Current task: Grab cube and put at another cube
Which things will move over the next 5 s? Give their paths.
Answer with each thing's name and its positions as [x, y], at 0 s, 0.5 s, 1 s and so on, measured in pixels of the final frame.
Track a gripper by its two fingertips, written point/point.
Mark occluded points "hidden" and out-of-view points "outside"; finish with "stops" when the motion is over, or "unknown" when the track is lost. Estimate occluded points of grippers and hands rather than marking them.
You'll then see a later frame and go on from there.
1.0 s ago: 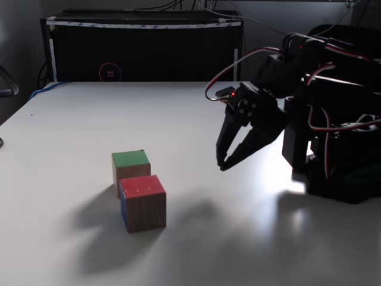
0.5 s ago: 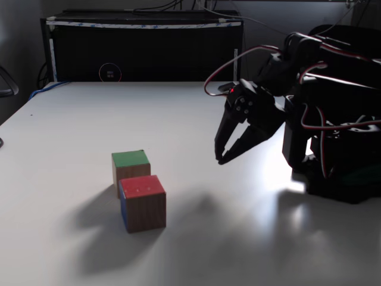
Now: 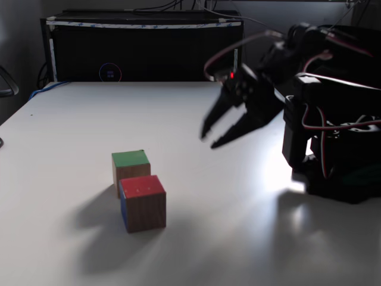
wooden cube with green top: [132, 173] [132, 173] [132, 173] [132, 173] [132, 173] [132, 172] [133, 172] [137, 162] [150, 126] [150, 132] [145, 154]
gripper: [213, 152]/[209, 149] [191, 128]/[167, 114] [168, 142]/[134, 138] [154, 149]/[107, 145] [151, 166]/[104, 168] [149, 181]/[102, 186] [145, 184]/[112, 187] [149, 177]/[119, 180] [167, 139]/[132, 139] [166, 145]/[129, 146] [160, 169]/[125, 173]

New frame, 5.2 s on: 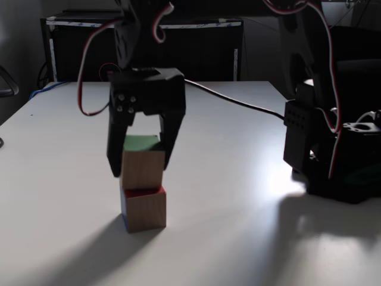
wooden cube with green top: [142, 162] [144, 168] [138, 169] stops
gripper: [159, 173]/[123, 177] [163, 179]/[126, 184] [158, 186]/[113, 193] [161, 186]/[110, 196] [161, 175]/[107, 184] [160, 172]/[96, 183] [163, 160]/[94, 167] [178, 113]/[111, 106] [191, 79]/[173, 64] [201, 115]/[199, 113] [212, 159]/[212, 159]

